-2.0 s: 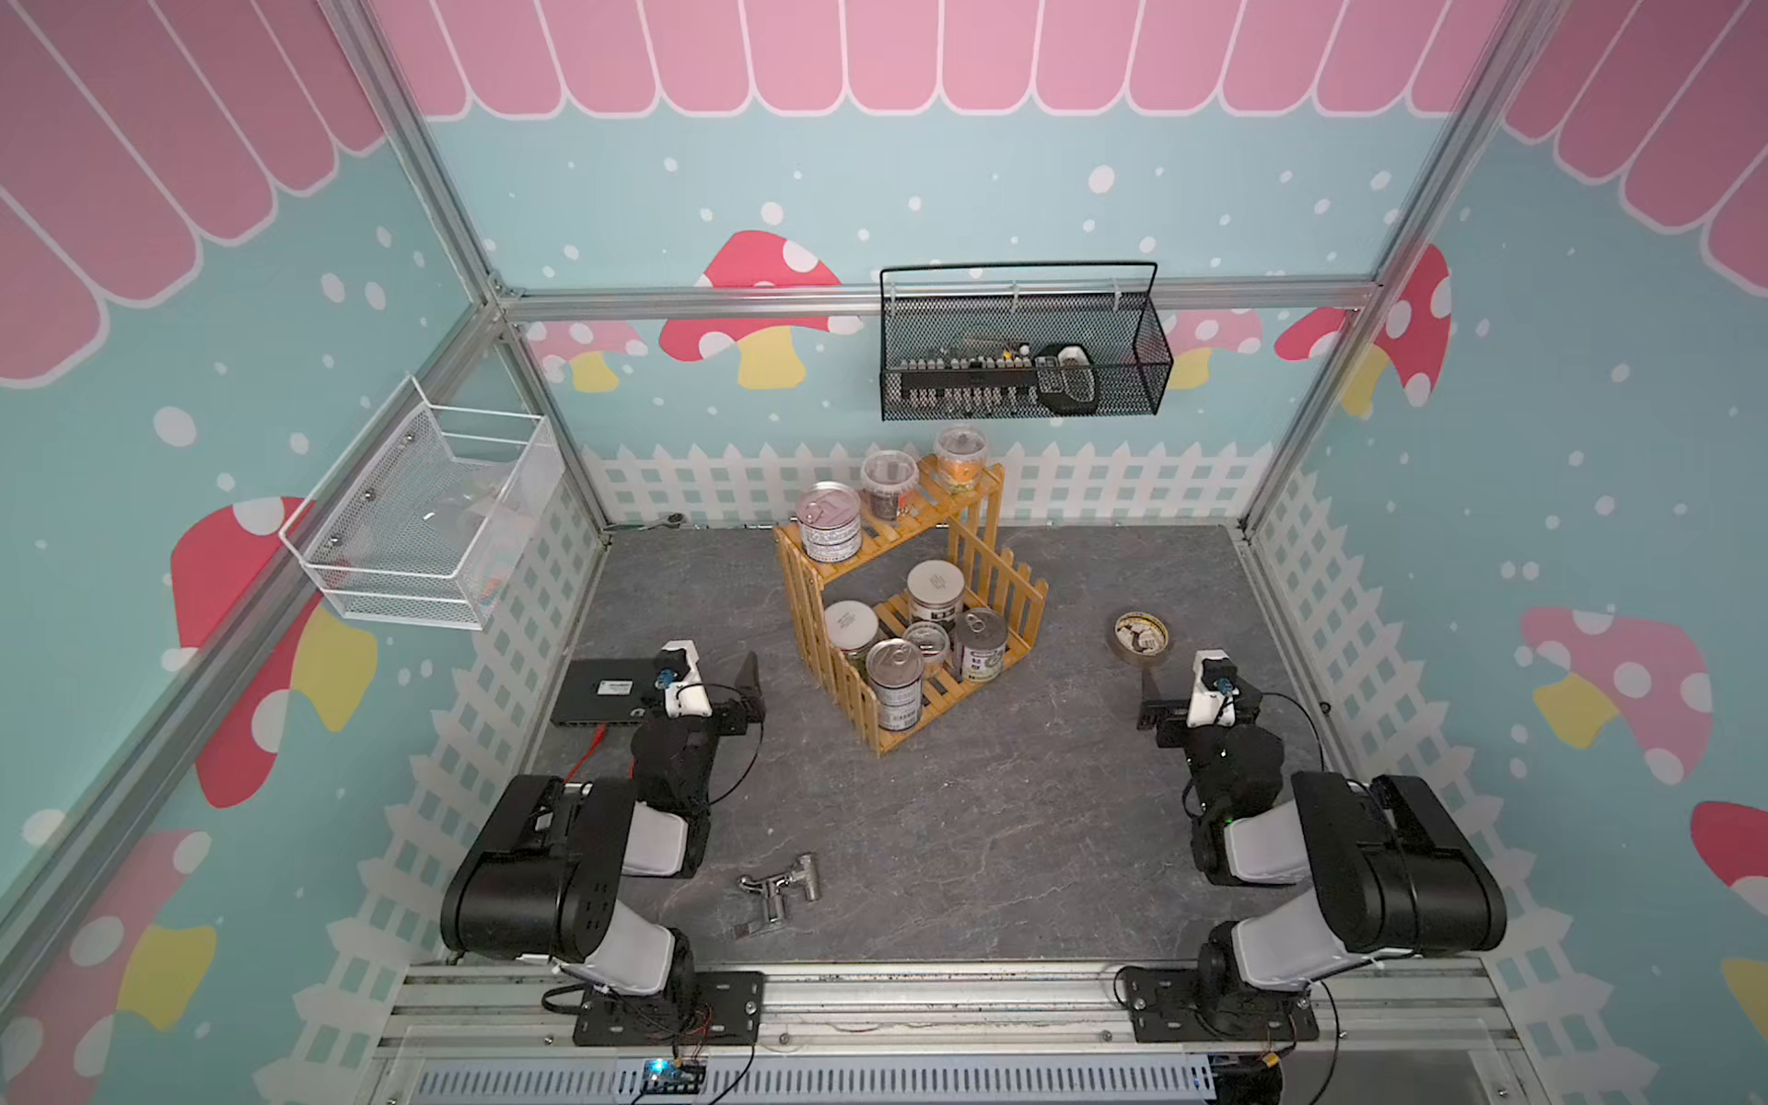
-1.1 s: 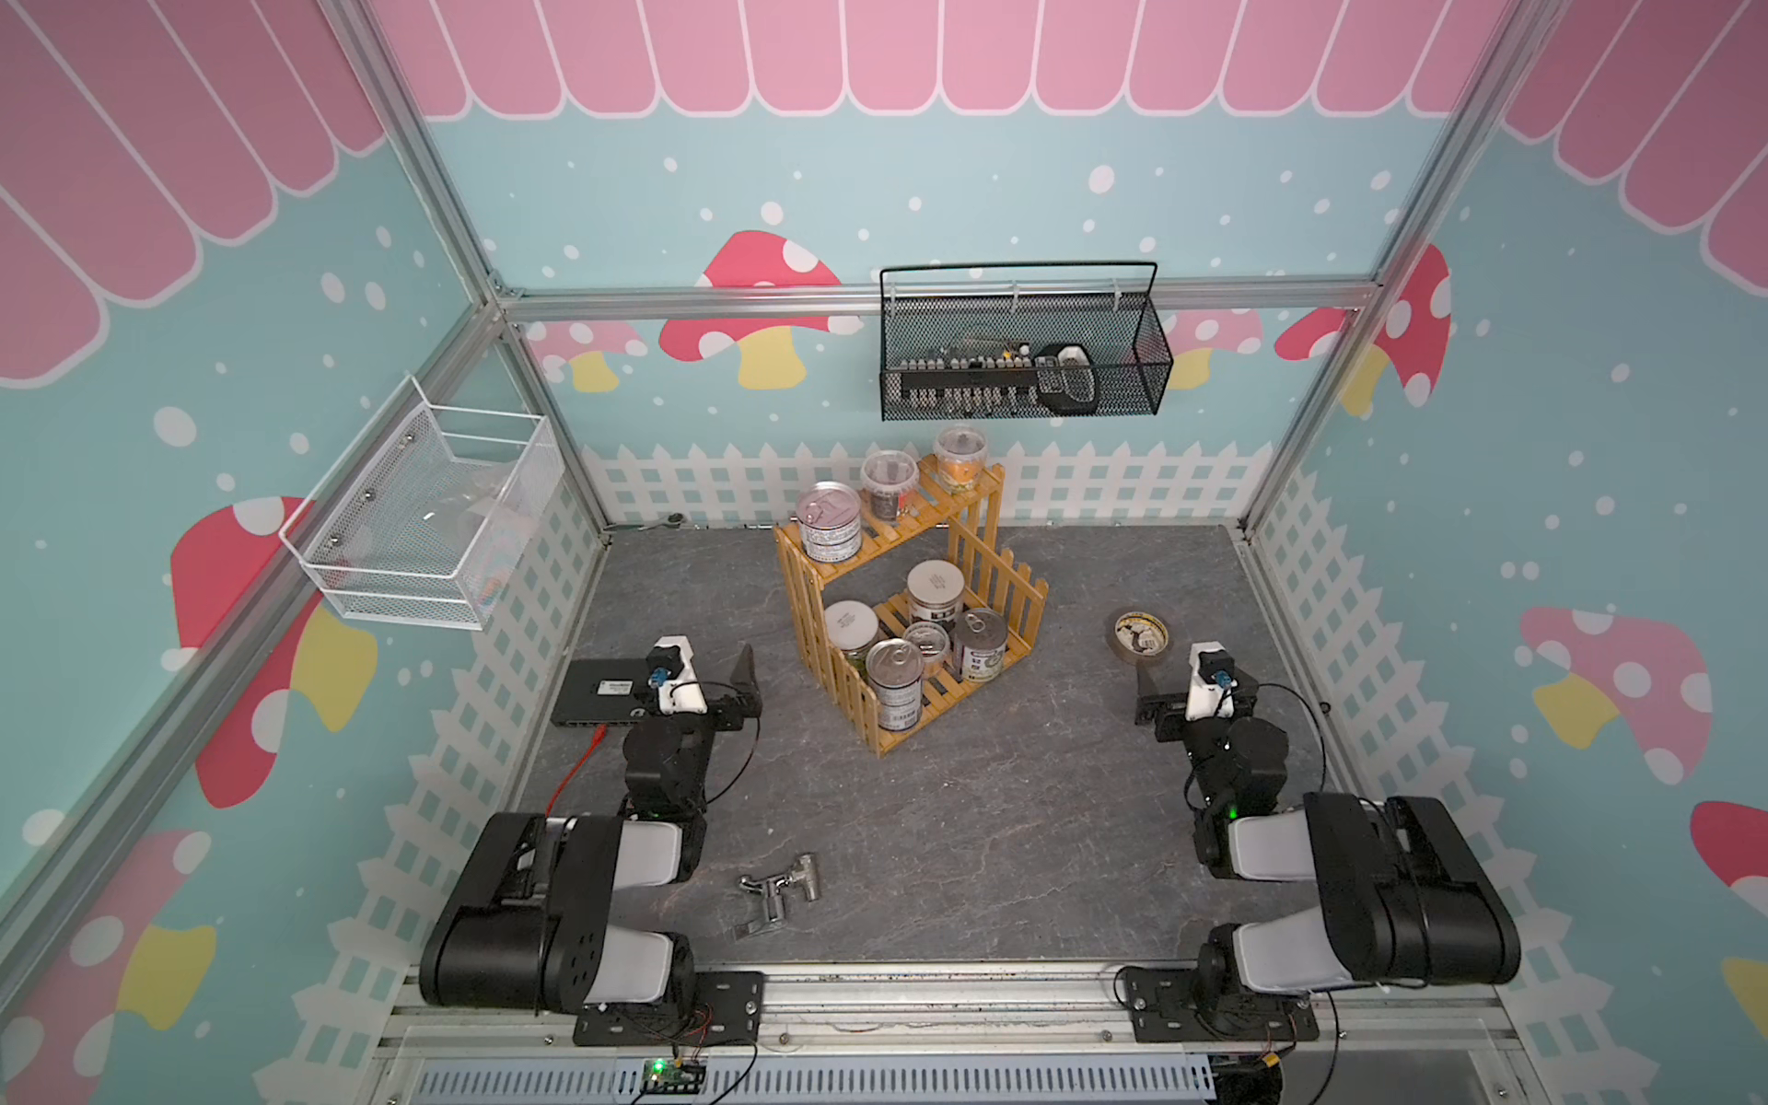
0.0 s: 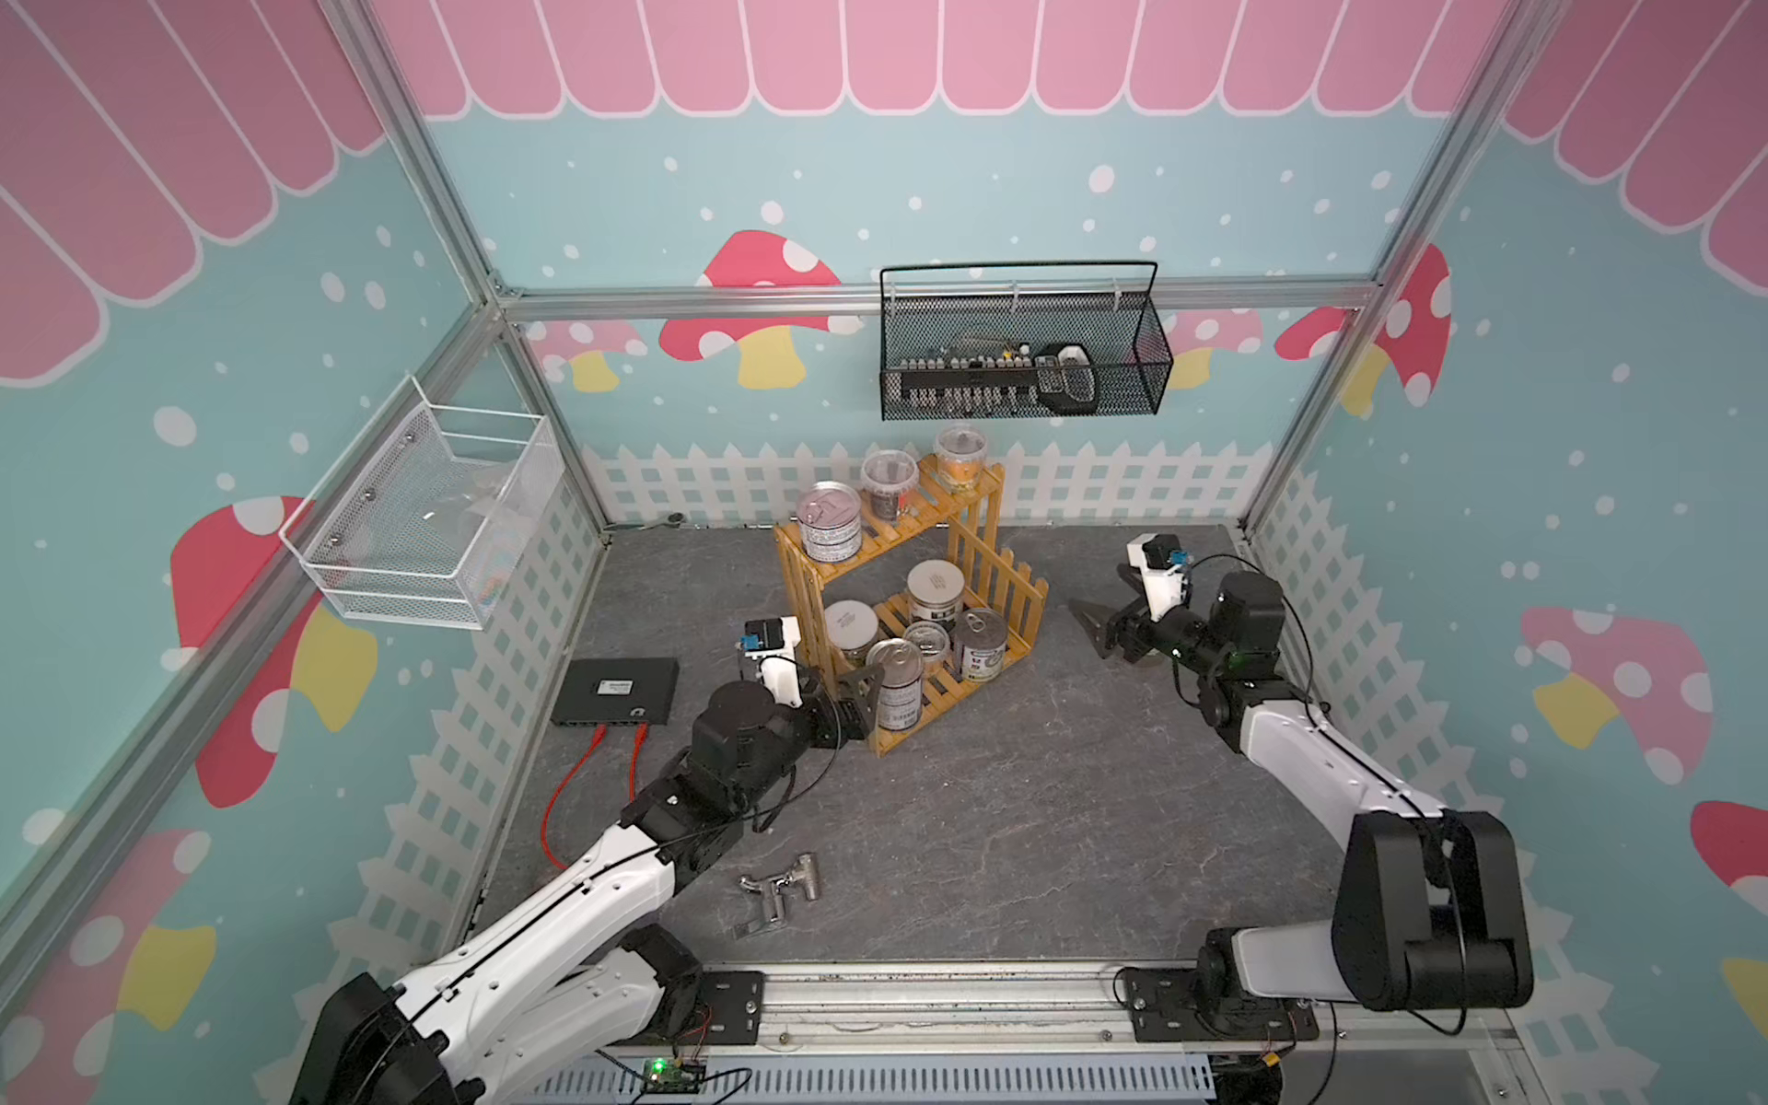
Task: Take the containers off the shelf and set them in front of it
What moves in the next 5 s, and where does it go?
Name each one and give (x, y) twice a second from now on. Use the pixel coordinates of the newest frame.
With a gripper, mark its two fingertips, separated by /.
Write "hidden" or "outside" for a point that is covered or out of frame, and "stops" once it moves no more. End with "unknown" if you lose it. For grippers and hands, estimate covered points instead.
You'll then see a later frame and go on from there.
wooden two-tier shelf: (909, 599) (909, 599) (909, 599) (906, 599) (922, 594) (961, 576) stops
pink-labelled can: (829, 522) (829, 522) (829, 522) (826, 522) (842, 512) (889, 467) stops
clear tub with red label: (889, 483) (889, 483) (889, 483) (887, 483) (910, 486) (963, 458) stops
clear tub with orange label: (959, 456) (959, 456) (959, 456) (959, 456) (989, 469) (1043, 462) stops
tall silver-top can: (895, 682) (895, 682) (895, 682) (892, 682) (887, 682) (902, 638) stops
white-lidded can: (854, 638) (854, 638) (853, 638) (851, 638) (859, 630) (898, 589) stops
white-lidded can: (937, 594) (937, 594) (936, 594) (934, 594) (952, 604) (994, 592) stops
robot's left gripper: (821, 671)/(881, 670) (845, 702)/(907, 696) (850, 694)/(914, 688) (851, 696)/(916, 690) (848, 688)/(914, 684) (843, 675)/(906, 674) (841, 652)/(902, 654) (826, 601)/(890, 605) (813, 478)/(885, 496) (840, 443)/(904, 469) (857, 435)/(918, 461)
robot's right gripper: (1070, 602)/(1117, 570) (1011, 594)/(1040, 570) (1017, 585)/(1029, 577) (1019, 584)/(1026, 580) (1037, 607)/(1045, 605) (1066, 614)/(1075, 614) (1059, 612)/(1068, 612) (1051, 607)/(1070, 608) (1052, 580)/(1103, 578) (1022, 596)/(1086, 565) (1045, 587)/(1112, 552)

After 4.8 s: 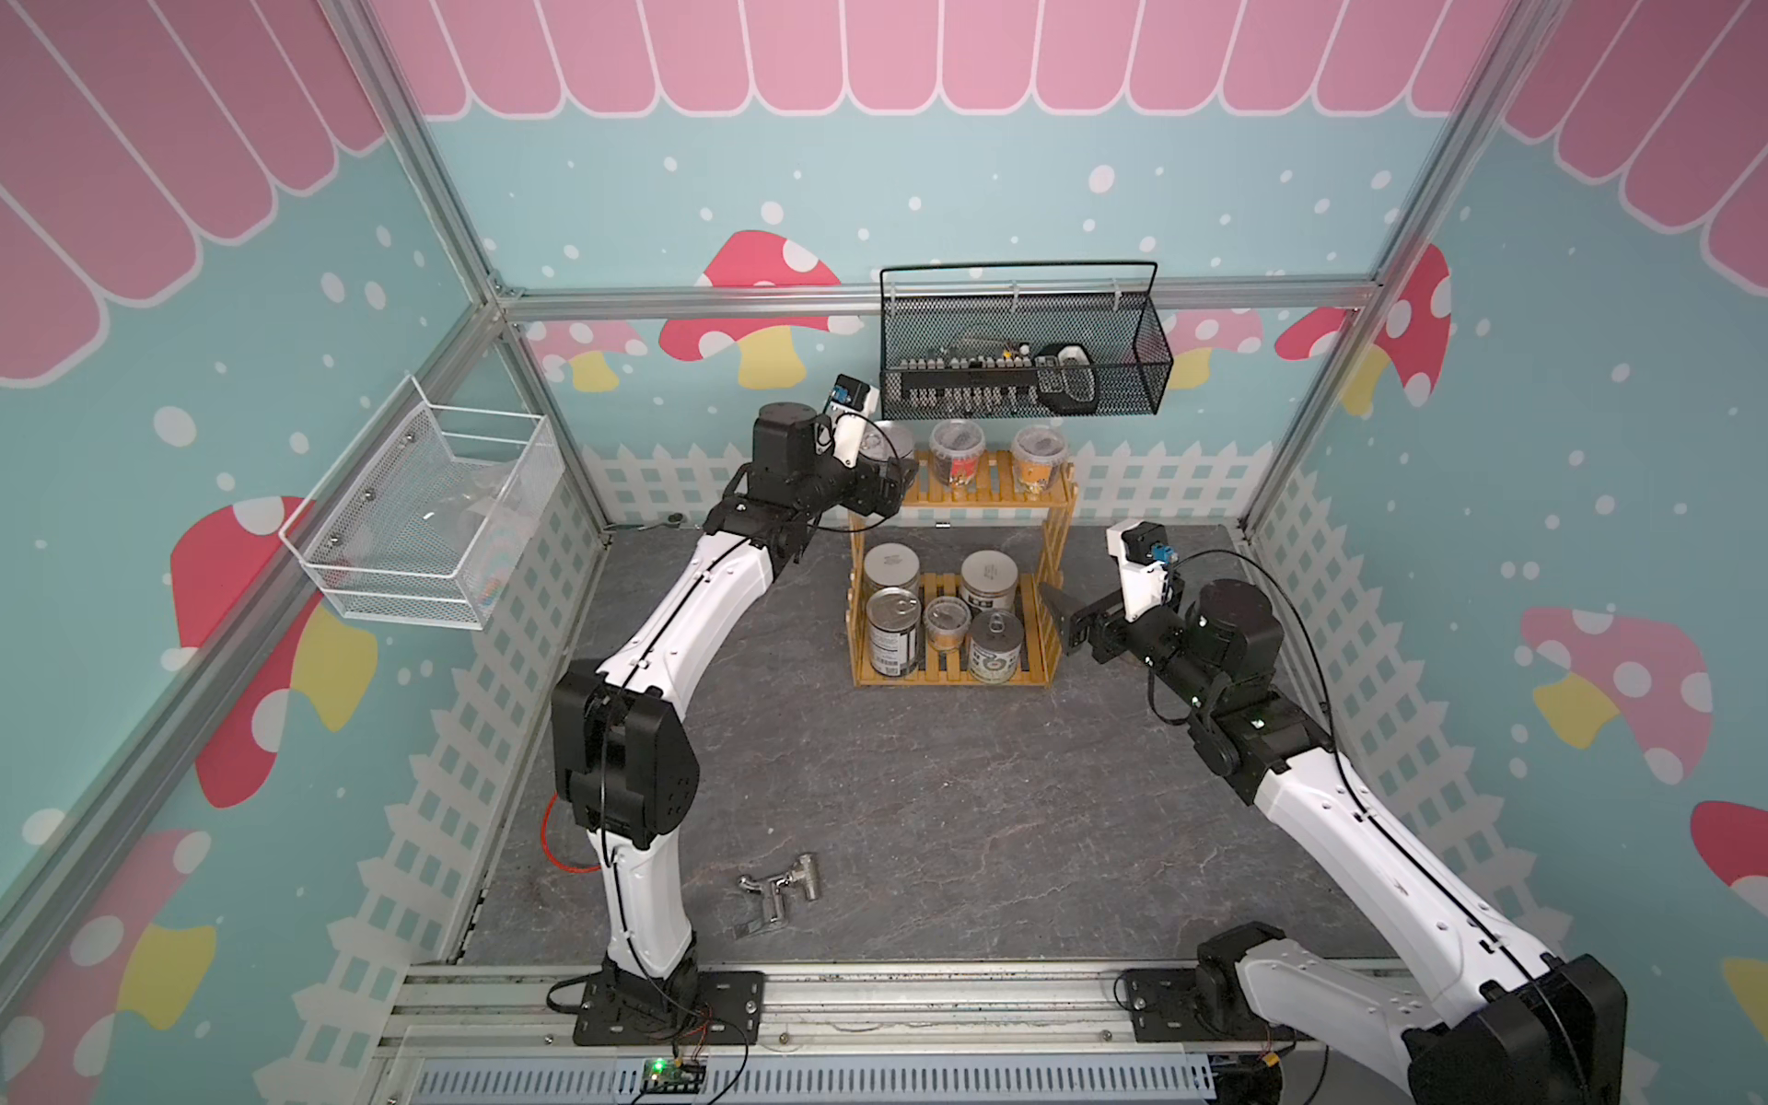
pink-labelled can: (884, 459) (884, 459) (880, 466) (887, 561) (876, 691) (861, 737) (856, 736) (858, 735) (869, 738) stops
robot's left gripper: (854, 441)/(915, 466) (866, 438)/(916, 461) (864, 441)/(909, 463) (866, 516)/(917, 546) (855, 709)/(904, 733) (835, 725)/(884, 738) (819, 731)/(870, 736) (832, 724)/(882, 729) (850, 729)/(900, 738) (854, 740)/(915, 756) (860, 702)/(927, 721)
robot's right gripper: (1042, 585)/(1110, 551) (1047, 586)/(1114, 552) (1044, 588)/(1110, 553) (1035, 592)/(1096, 550) (1028, 629)/(1083, 583) (1035, 648)/(1093, 602) stops

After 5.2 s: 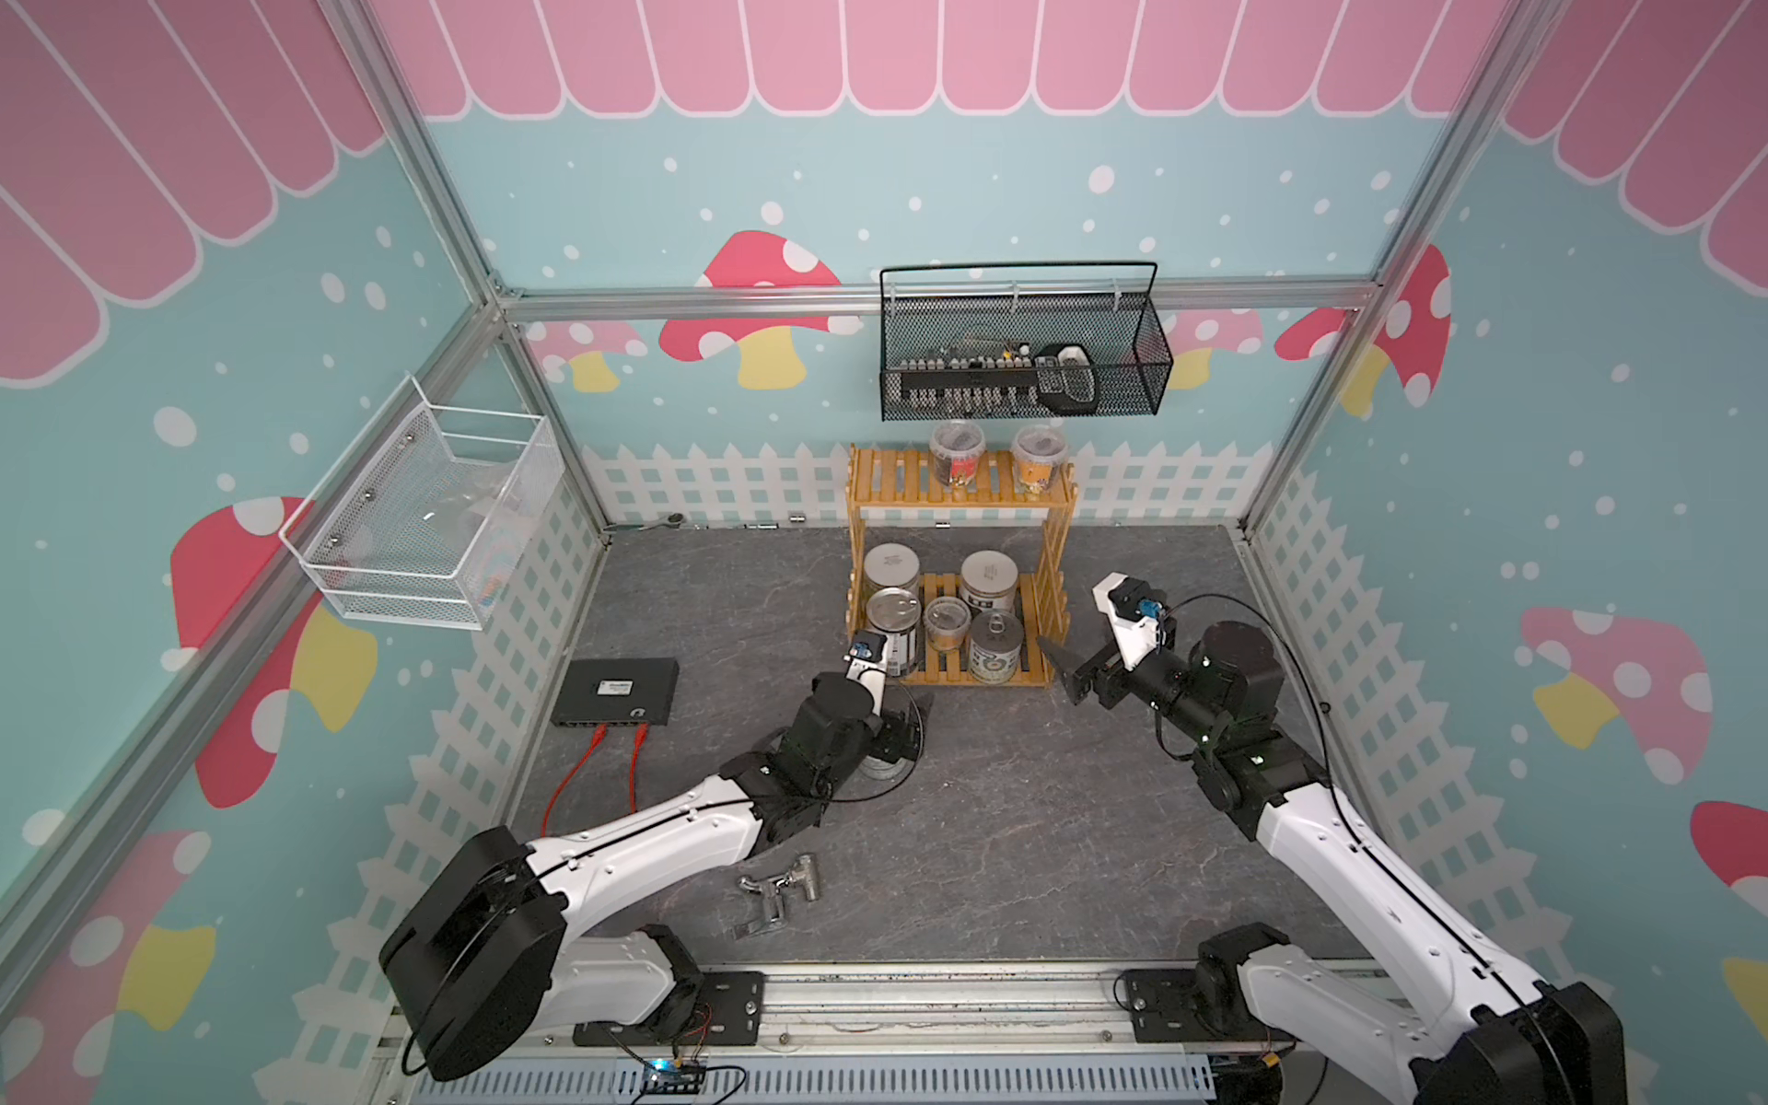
clear tub with red label: (956, 450) (956, 450) (956, 450) (956, 450) (956, 450) (956, 477) (960, 607) (975, 729) stops
robot's left gripper: (863, 676)/(931, 698) (869, 518)/(940, 548) (920, 437)/(987, 466) (931, 430)/(996, 452) (940, 430)/(986, 445) (935, 450)/(983, 468) (947, 597)/(995, 625) (957, 716)/(1004, 736) (960, 732)/(1006, 747) (957, 725)/(1006, 740) (947, 712)/(1015, 733)
robot's right gripper: (1040, 638)/(1099, 590) (1047, 614)/(1108, 566) (1064, 586)/(1129, 539) (1075, 579)/(1141, 533) (1075, 580)/(1141, 534) (1072, 582)/(1136, 536) (1069, 585)/(1132, 538) (1068, 593)/(1130, 547) stops

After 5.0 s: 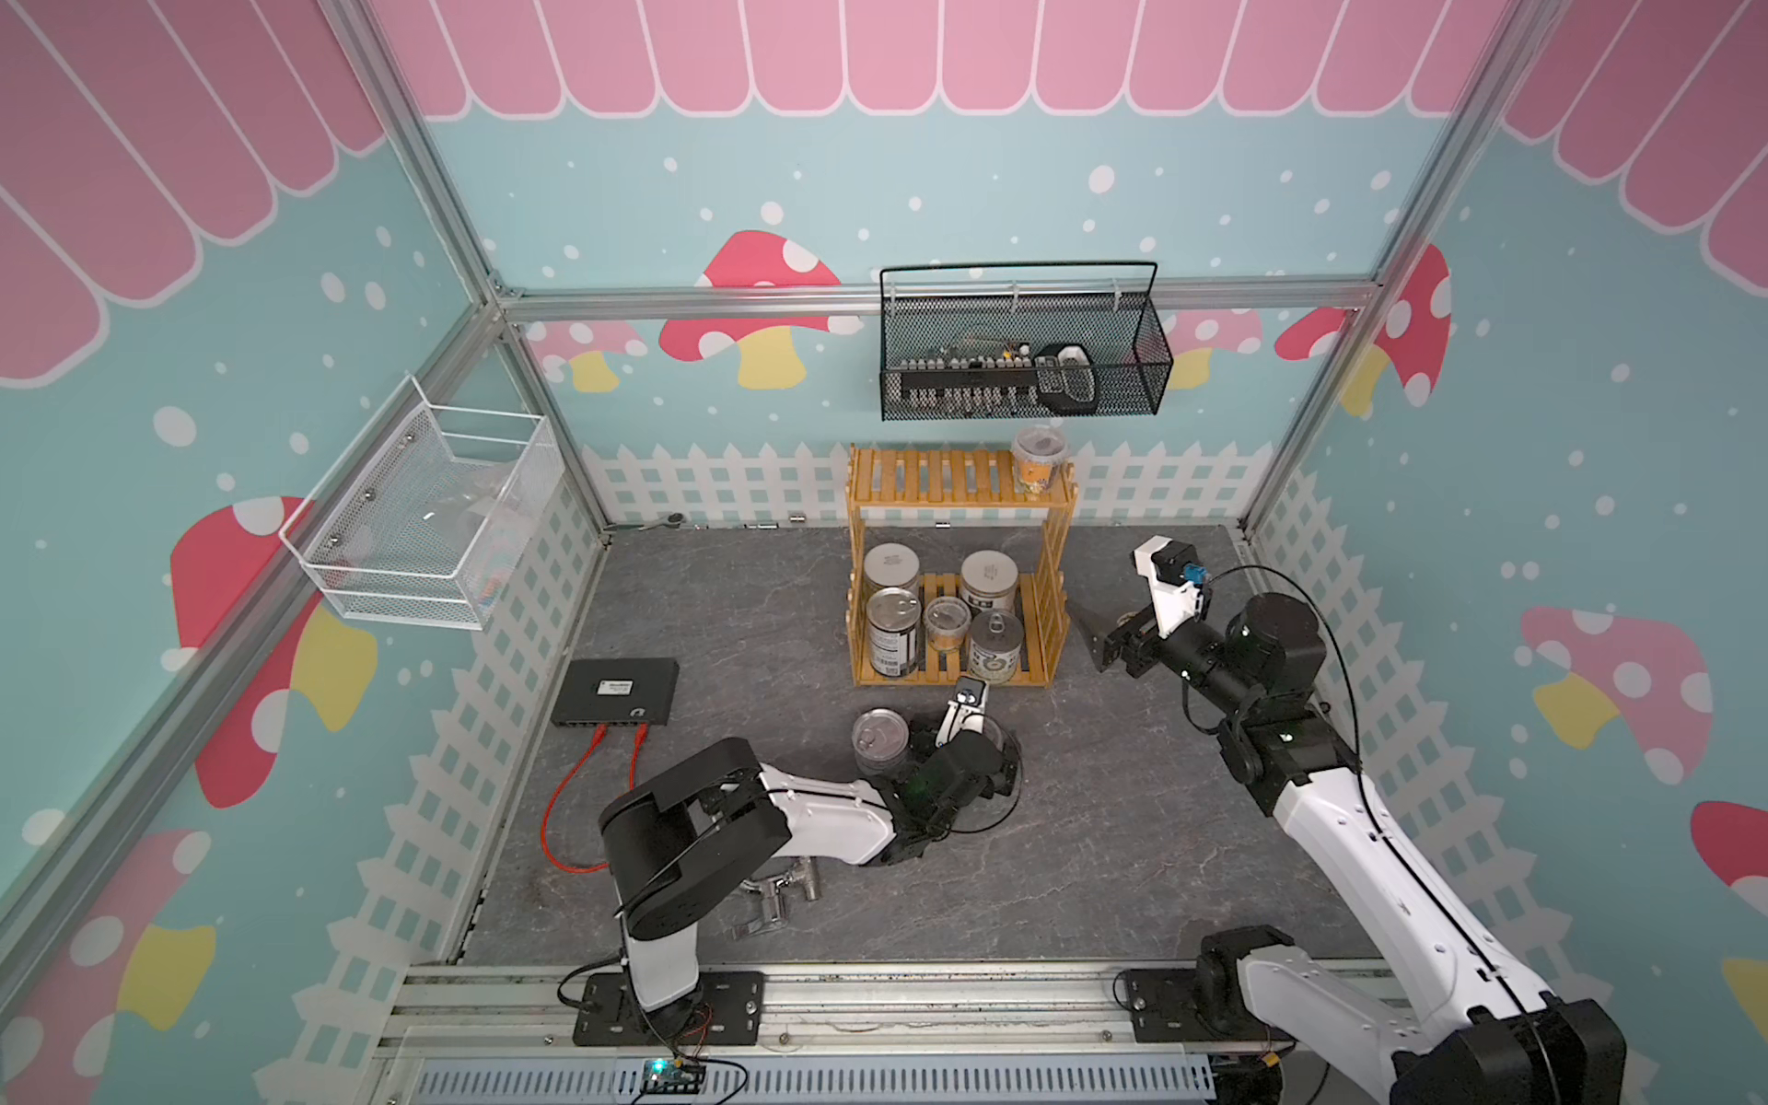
clear tub with orange label: (1036, 453) (1036, 453) (1036, 453) (1036, 453) (1036, 453) (1037, 460) (1045, 528) (1053, 680) (1059, 723) (1059, 739) (1058, 738)
robot's left gripper: (947, 715)/(1014, 736) (925, 656)/(998, 678) (889, 577)/(955, 602) (873, 564)/(934, 588) (874, 562)/(932, 587) (866, 558)/(924, 581) (863, 554)/(921, 577) (869, 579)/(923, 602) stops
robot's right gripper: (1068, 602)/(1130, 558) (1065, 538)/(1130, 498) (1045, 458)/(1107, 429) (1018, 452)/(1078, 426) (1015, 447)/(1071, 426) (1016, 450)/(1059, 432) (1016, 524)/(1058, 495) (1029, 694)/(1068, 664) (1040, 746)/(1081, 727) stops

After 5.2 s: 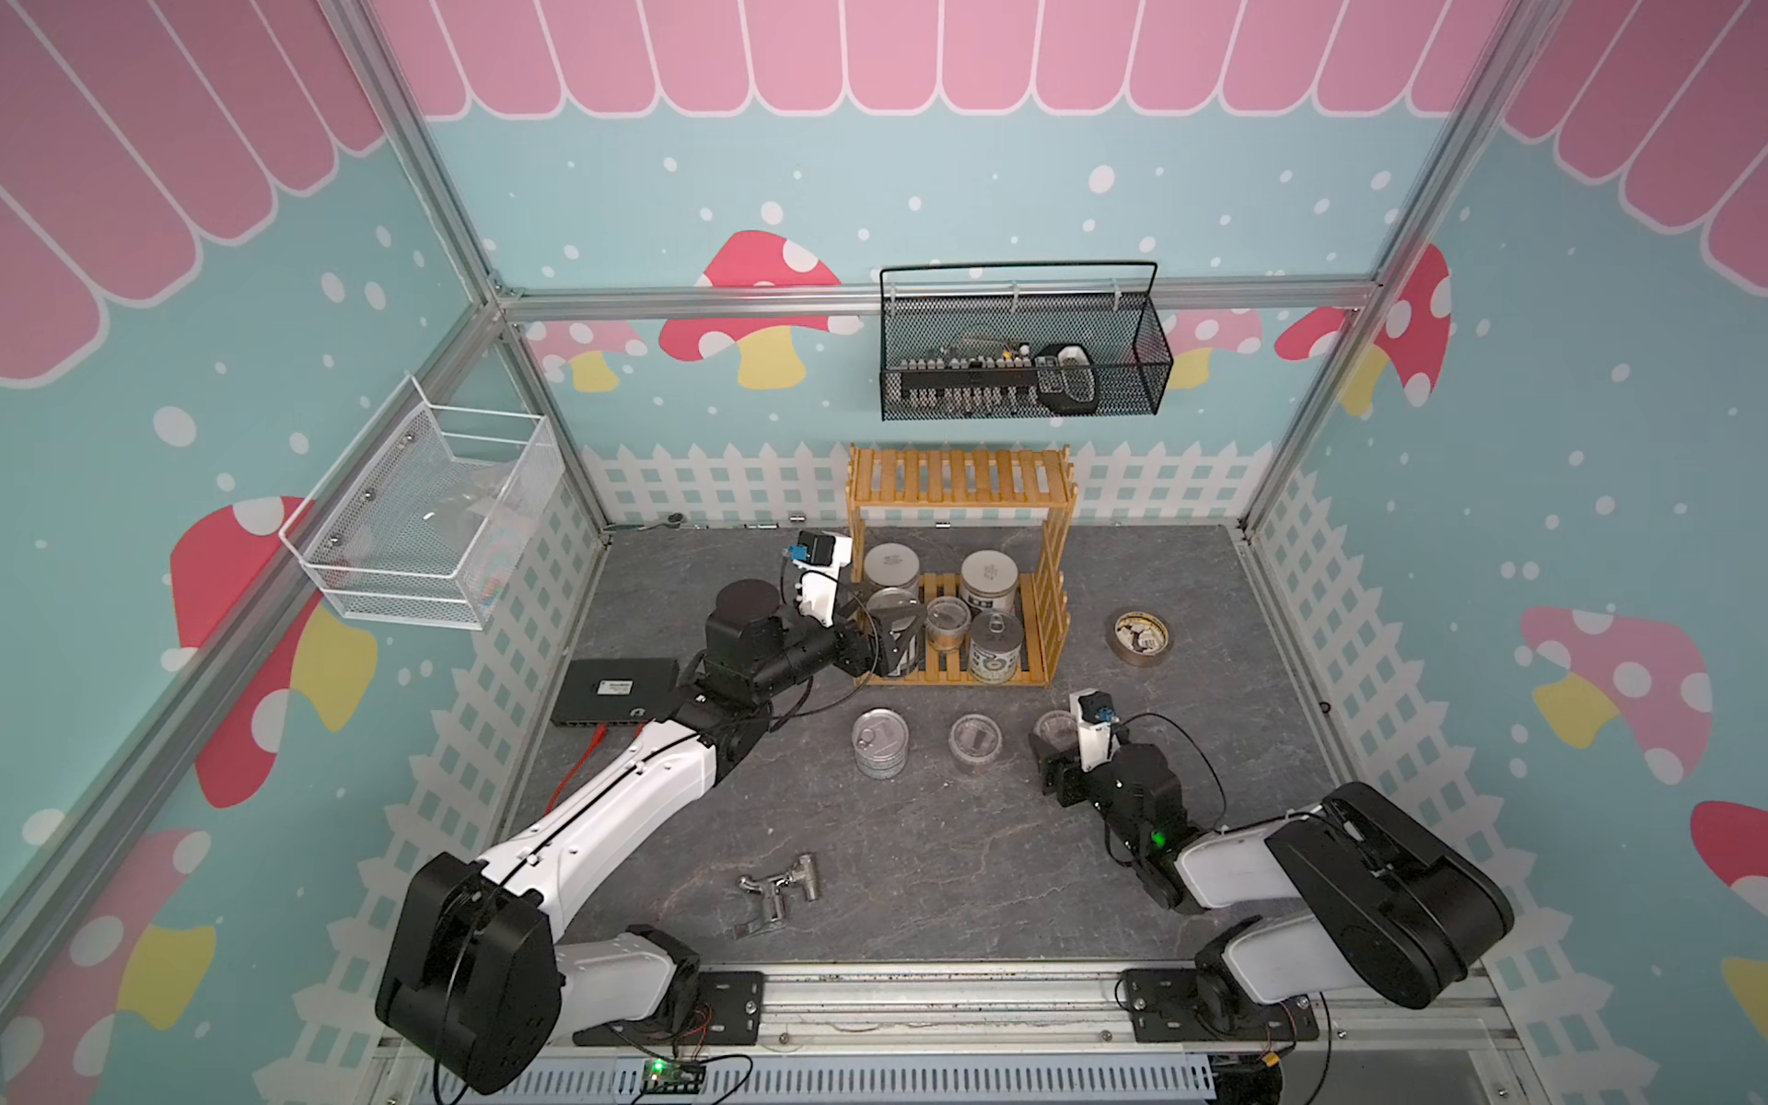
small pull-tab can: (994, 644) (994, 644) (994, 644) (994, 644) (994, 644) (994, 642) (994, 638) (999, 652) (1057, 691) (1135, 724) (1133, 739)
robot's right gripper: (1032, 737)/(1081, 722) (1027, 720)/(1085, 702) (996, 683)/(1054, 662) (963, 650)/(1027, 645) (959, 645)/(1023, 643) (966, 634)/(1028, 633) (969, 635)/(1019, 631) (965, 644)/(1015, 630) (1027, 683)/(1082, 668) (1112, 714)/(1169, 719) (1111, 723)/(1166, 732)

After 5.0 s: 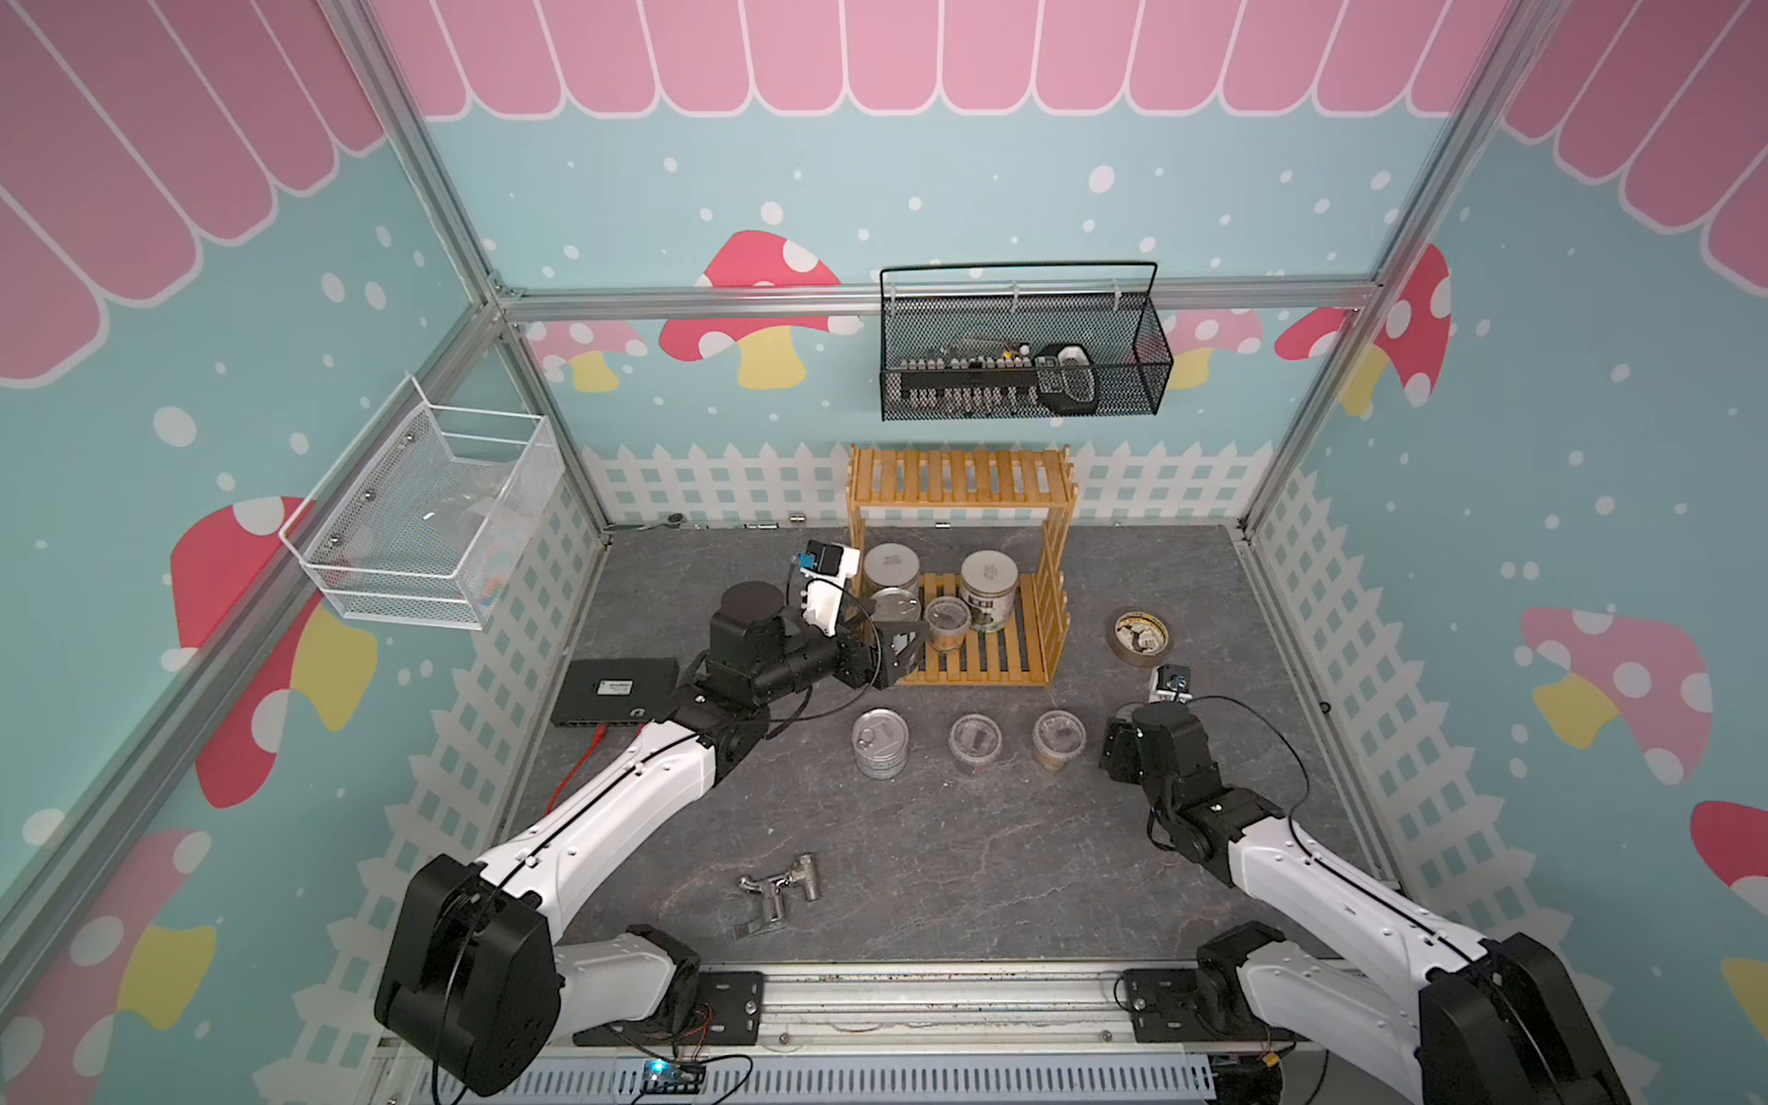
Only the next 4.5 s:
robot's left gripper: (876, 606)/(926, 629) (876, 606)/(927, 629) (878, 607)/(929, 631) (901, 640)/(960, 663) (888, 669)/(953, 672) (883, 661)/(950, 655) (878, 643)/(945, 633) (864, 632)/(930, 622) (865, 617)/(930, 608) (866, 612)/(920, 606)
robot's right gripper: (1112, 723)/(1167, 733) (1114, 720)/(1171, 733) (1112, 707)/(1184, 721) (1095, 682)/(1169, 679) (1084, 676)/(1157, 663) (1083, 674)/(1155, 656) stops

